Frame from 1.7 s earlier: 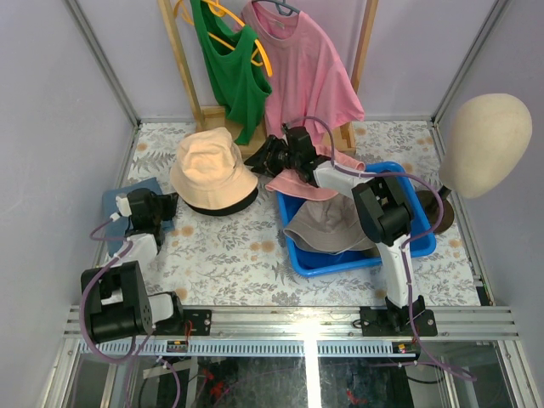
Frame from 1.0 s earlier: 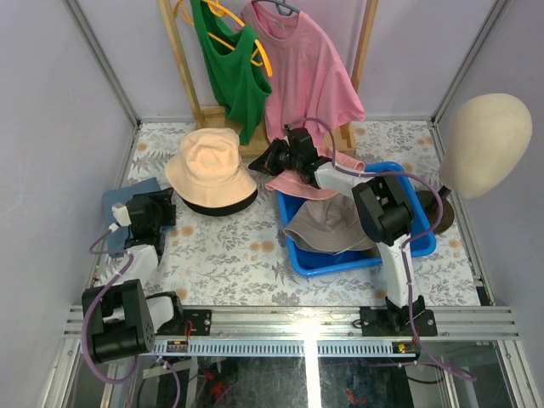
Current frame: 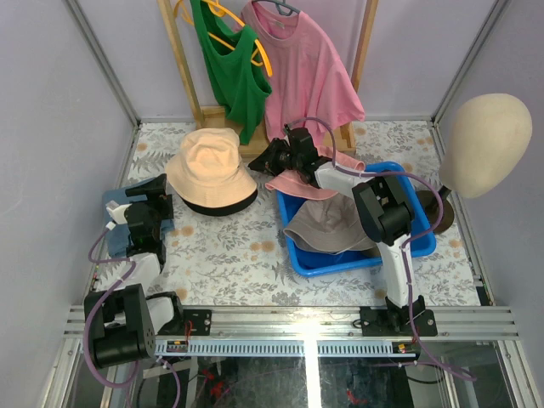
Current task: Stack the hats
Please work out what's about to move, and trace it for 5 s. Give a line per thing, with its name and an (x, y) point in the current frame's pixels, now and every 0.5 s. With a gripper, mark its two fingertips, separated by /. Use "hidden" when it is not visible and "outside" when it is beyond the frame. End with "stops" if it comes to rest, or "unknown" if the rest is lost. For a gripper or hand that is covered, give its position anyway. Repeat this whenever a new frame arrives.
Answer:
robot's left gripper: (170, 193)/(164, 175) (175, 187)/(169, 171) (174, 176)/(173, 173) (176, 182)/(175, 181) (177, 186)/(177, 185) (179, 187)/(179, 186) (180, 188)/(180, 187) (179, 187)/(179, 187) (179, 188)/(179, 188) (179, 190)/(179, 190) (181, 194)/(181, 194)
robot's right gripper: (250, 166)/(252, 167) (250, 165)/(252, 167) (250, 163)/(252, 165) (252, 162)/(255, 164) (257, 157)/(263, 162) (254, 169)/(262, 176) (253, 169)/(261, 177) (251, 172)/(259, 180) (254, 180)/(262, 188) (245, 168)/(252, 177) (251, 179)/(251, 179)

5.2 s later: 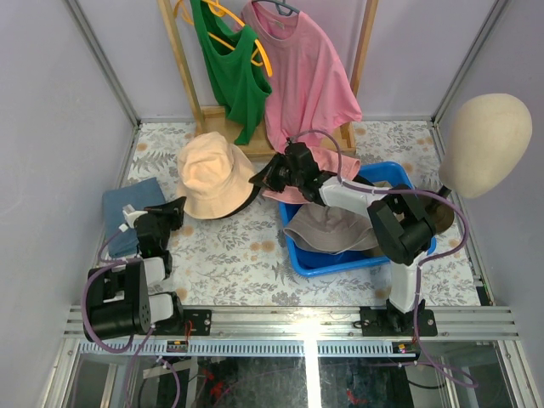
pink bucket hat: (310, 175) (314, 174) (311, 173) (312, 173) (320, 174) (323, 175) (322, 176) (321, 177) (321, 176) (323, 166) (285, 138)
robot's left gripper: (184, 197)/(184, 197) (188, 198)/(188, 198) (192, 200)/(192, 200) (187, 202)/(188, 199) (181, 210)/(185, 199) (167, 199)/(170, 184) (179, 167)/(188, 152) (193, 157)/(206, 145) (192, 156)/(207, 145) (195, 156)/(211, 145) (215, 153)/(231, 142)
robot's right gripper: (252, 182)/(252, 182) (255, 182)/(255, 182) (253, 181)/(253, 181) (254, 182)/(254, 182) (253, 181)/(262, 183) (254, 178)/(270, 180) (274, 154)/(297, 151) (307, 158)/(332, 155) (321, 164)/(323, 164) (321, 143)/(321, 143) (302, 108)/(302, 108)

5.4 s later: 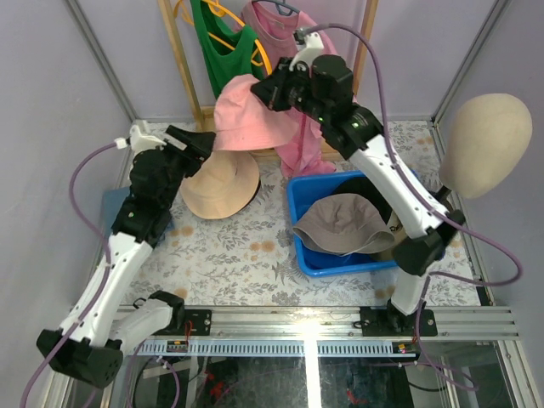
pink bucket hat: (252, 116) (228, 116) (216, 125) (215, 143) (214, 160) (212, 166) stops
blue plastic bin: (365, 221) (365, 221) (365, 221) (365, 221) (365, 221) (365, 221) (365, 221) (365, 221) (366, 221) (373, 222) (377, 223)
cream mannequin head with stand: (479, 153) (479, 153) (479, 153) (479, 153) (479, 153) (479, 153) (479, 153) (479, 153) (479, 153) (488, 154) (495, 155)
robot's left gripper: (202, 149)/(215, 135) (175, 156)/(186, 137) (166, 169)/(177, 149) (167, 175)/(177, 155) (171, 184)/(179, 163) (173, 191)/(178, 168) (163, 195)/(164, 172) (163, 192)/(162, 169) (167, 188)/(166, 166) (170, 185)/(169, 164) (172, 181)/(170, 161)
robot's right gripper: (252, 87)/(252, 87) (219, 81)/(219, 81) (202, 110)/(202, 110) (208, 140)/(208, 140) (213, 145)/(213, 145) (214, 163)/(215, 163) (209, 169)/(226, 163) (237, 175)/(256, 169) (279, 188)/(279, 188) (292, 182)/(292, 182) (290, 176)/(299, 177)

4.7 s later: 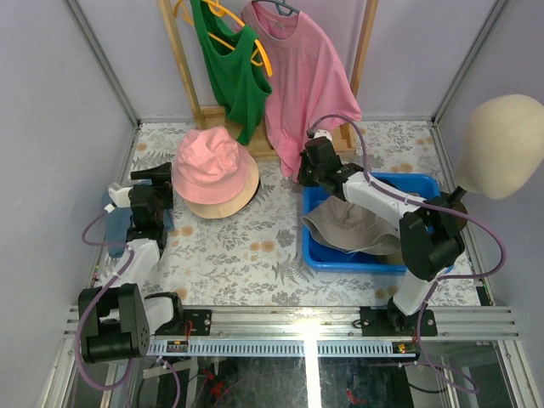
robot's left gripper: (171, 184)/(169, 164) (174, 181)/(172, 162) (174, 180)/(173, 163) (174, 178)/(174, 171) (175, 178)/(175, 176) (176, 181)/(176, 181) (176, 185)/(176, 185) (169, 193)/(167, 180) (175, 188)/(171, 174) (178, 180)/(173, 169) (175, 171)/(174, 171)
robot's right gripper: (300, 178)/(300, 178) (276, 170)/(289, 171) (256, 158)/(266, 161) (249, 151)/(258, 156) (244, 150)/(252, 156) (244, 153)/(245, 154) (246, 159)/(246, 159) stops

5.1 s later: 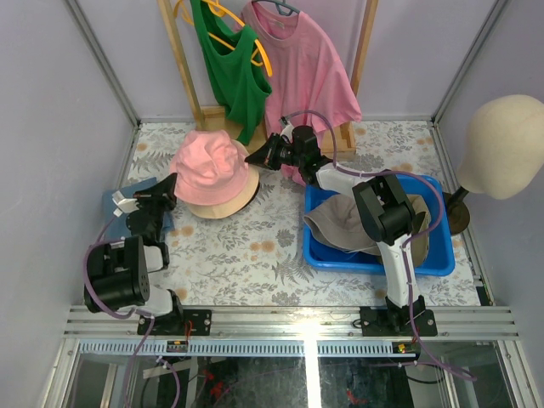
pink bucket hat: (210, 168) (209, 172) (211, 173) (211, 172) (211, 170) (213, 171) (220, 172) stops
robot's left gripper: (173, 172)/(173, 172) (175, 181)/(175, 181) (178, 184)/(178, 183) (178, 177)/(177, 176) (179, 183)/(179, 180) (187, 186)/(187, 181) (195, 192)/(196, 188) (189, 190)/(189, 182) (191, 198)/(189, 186) (189, 188)/(183, 179) (189, 186)/(184, 178)

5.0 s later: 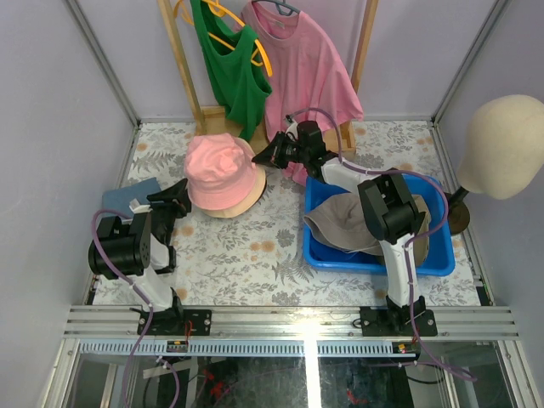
pink bucket hat: (221, 172) (221, 172) (222, 172) (223, 172) (224, 173) (229, 171) (233, 169) stops
robot's left gripper: (189, 184)/(185, 178) (187, 181)/(187, 181) (188, 183)/(188, 183) (193, 184)/(193, 184) (195, 183)/(195, 183) (198, 177)/(198, 175) (202, 176)/(203, 170) (195, 183)/(197, 171) (197, 189)/(197, 177) (202, 185)/(202, 174) (204, 183)/(204, 173)
robot's right gripper: (254, 160)/(254, 160) (254, 161)/(254, 161) (256, 162)/(256, 162) (257, 164)/(257, 164) (257, 165)/(257, 165) (262, 174)/(262, 174) (260, 187)/(260, 187) (263, 183)/(271, 186) (277, 162)/(287, 165) (272, 156)/(281, 160) (267, 151)/(276, 155)

